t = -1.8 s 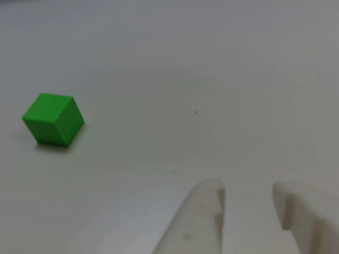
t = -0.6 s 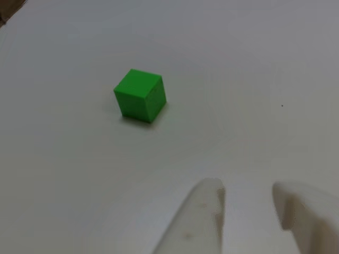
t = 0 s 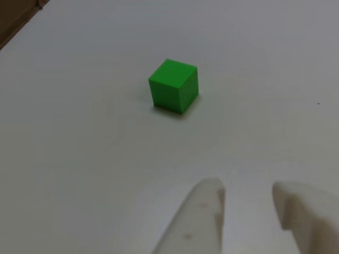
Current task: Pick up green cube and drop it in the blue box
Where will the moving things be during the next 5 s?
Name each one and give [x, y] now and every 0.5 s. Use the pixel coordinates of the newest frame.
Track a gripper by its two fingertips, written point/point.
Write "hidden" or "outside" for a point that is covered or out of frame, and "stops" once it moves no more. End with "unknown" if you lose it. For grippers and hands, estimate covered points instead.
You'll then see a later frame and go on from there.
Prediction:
green cube: [174, 86] [168, 61] [169, 97] [169, 134] [210, 177] [211, 170] [211, 163] [214, 156] [227, 157] [215, 130] [228, 130]
white robot gripper: [218, 183]/[276, 185] [218, 183]/[276, 185] [218, 183]/[276, 185] [218, 183]/[276, 185] [218, 183]/[276, 185] [218, 183]/[276, 185] [218, 183]/[276, 185] [218, 183]/[276, 185] [218, 183]/[281, 185] [218, 183]/[317, 182] [218, 183]/[338, 180]

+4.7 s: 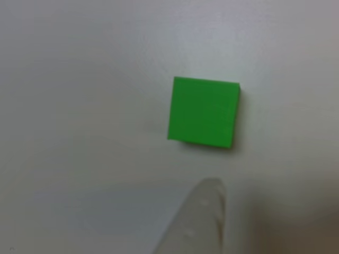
green cube: [204, 112] [245, 143] [286, 173] [305, 191] [308, 196] [309, 197] [309, 197] [309, 197] [307, 195] [306, 195] [297, 193]
white robot gripper: [218, 183]/[338, 180] [218, 183]/[338, 180] [218, 183]/[338, 180] [218, 183]/[338, 180] [218, 183]/[338, 180] [218, 183]/[338, 180] [218, 183]/[338, 180] [218, 183]/[338, 180] [218, 183]/[338, 180] [218, 183]/[338, 180] [218, 183]/[330, 181]

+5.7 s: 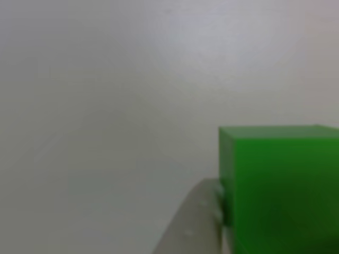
green cube: [283, 190] [283, 190] [283, 190] [283, 190] [283, 190] [283, 189] [283, 189] [282, 186] [277, 167] [266, 157] [247, 122]
white robot gripper: [218, 183]/[318, 182] [218, 183]/[318, 182] [218, 183]/[318, 182] [218, 183]/[318, 182] [218, 183]/[318, 182] [218, 183]/[318, 182] [218, 183]/[318, 182] [218, 183]/[321, 181] [218, 183]/[333, 180] stops

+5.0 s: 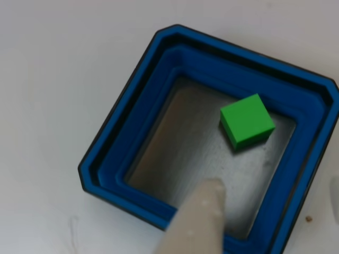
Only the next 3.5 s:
green cube: [247, 122] [261, 78] [275, 33] [283, 6] hidden hidden hidden hidden
white robot gripper: [218, 183]/[333, 180] [218, 183]/[333, 180] [218, 183]/[333, 180] [218, 183]/[333, 180] [218, 183]/[333, 180] [218, 183]/[333, 181] [218, 183]/[332, 181] [218, 183]/[278, 185]

